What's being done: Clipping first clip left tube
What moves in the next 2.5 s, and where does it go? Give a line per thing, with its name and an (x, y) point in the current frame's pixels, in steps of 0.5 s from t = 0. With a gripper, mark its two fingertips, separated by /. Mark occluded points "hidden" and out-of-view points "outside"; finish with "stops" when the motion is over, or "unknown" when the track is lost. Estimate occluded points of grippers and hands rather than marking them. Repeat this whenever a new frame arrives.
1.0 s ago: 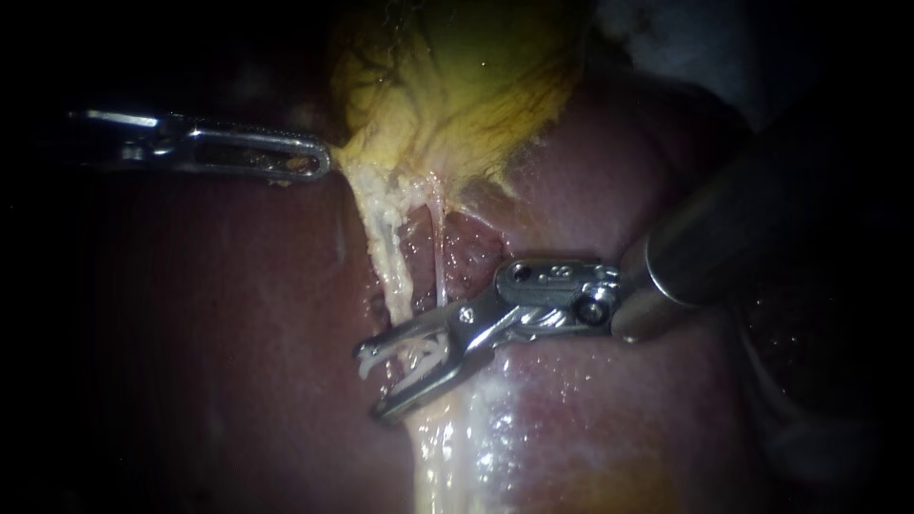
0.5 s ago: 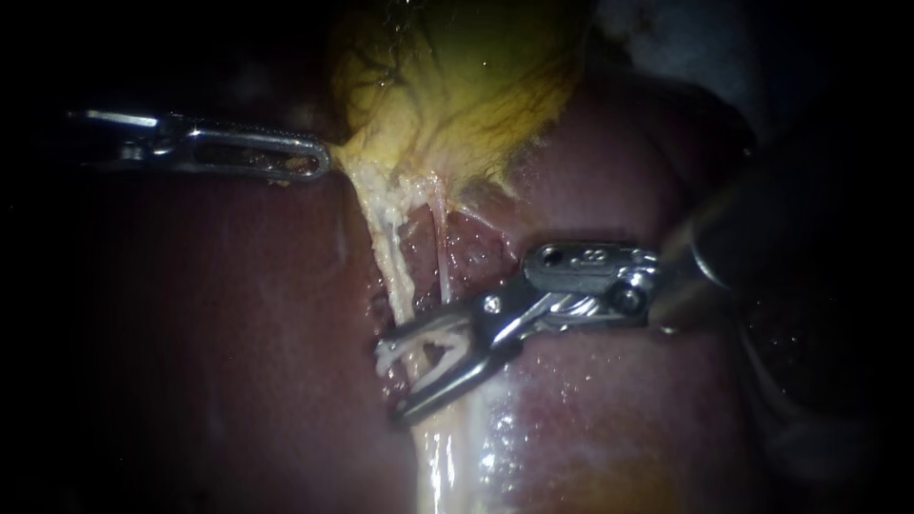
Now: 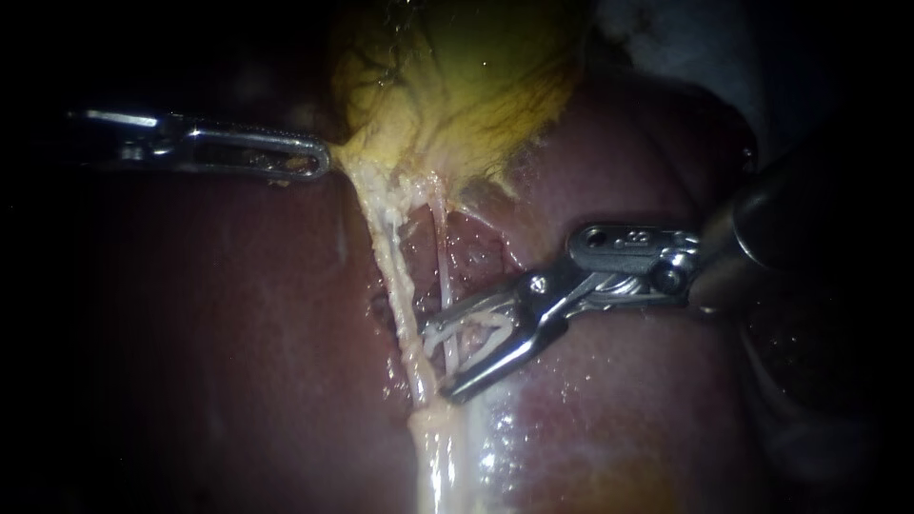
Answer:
white surgical clip: (468, 341) (447, 340) (426, 338) (417, 353) (407, 368) (398, 383)
right gripper: (423, 326)/(444, 397) (403, 325)/(426, 390) (383, 324)/(407, 384) (371, 346)/(390, 394) (360, 369)/(374, 403) (348, 391)/(357, 413)

